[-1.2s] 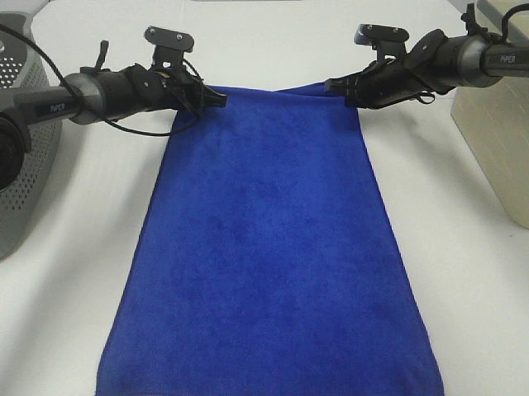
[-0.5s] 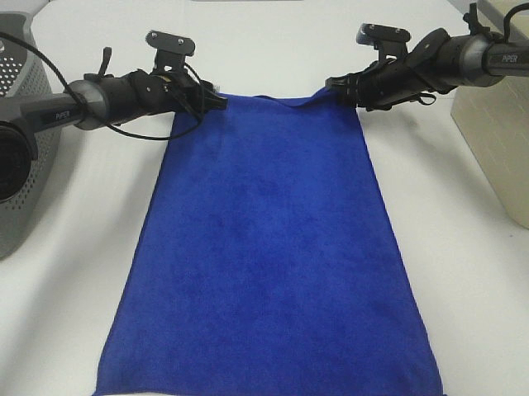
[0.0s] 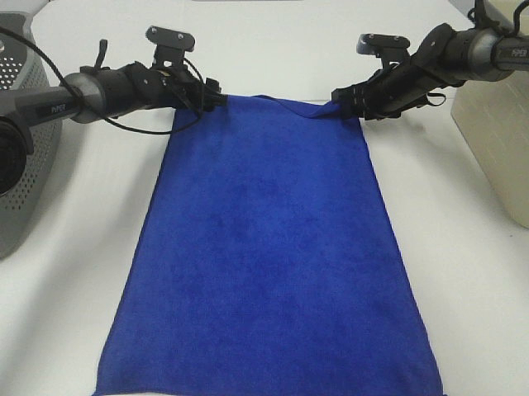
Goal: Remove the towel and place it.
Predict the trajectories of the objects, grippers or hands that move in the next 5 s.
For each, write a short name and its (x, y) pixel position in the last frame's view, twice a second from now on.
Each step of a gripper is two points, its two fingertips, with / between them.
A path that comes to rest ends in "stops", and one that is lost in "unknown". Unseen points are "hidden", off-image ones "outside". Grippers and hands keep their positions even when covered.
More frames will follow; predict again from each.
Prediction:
left gripper: (226, 101)/(218, 86) (228, 83)/(220, 66) (228, 81)/(220, 65) (228, 81)/(220, 64) (228, 80)/(220, 64) (228, 80)/(220, 63) (227, 79)/(220, 63) (227, 79)/(220, 63) (227, 79)/(220, 63) (224, 59)/(214, 40) (159, 40)/(96, 34)
right gripper: (337, 111)/(332, 96) (347, 105)/(339, 88) (341, 113)/(336, 97) (334, 122)/(333, 107) (332, 124)/(333, 108) (329, 127)/(332, 109) (328, 123)/(332, 104) (328, 109)/(332, 93) (328, 96)/(331, 82) (328, 54)/(339, 28) (399, 12)/(463, 12)

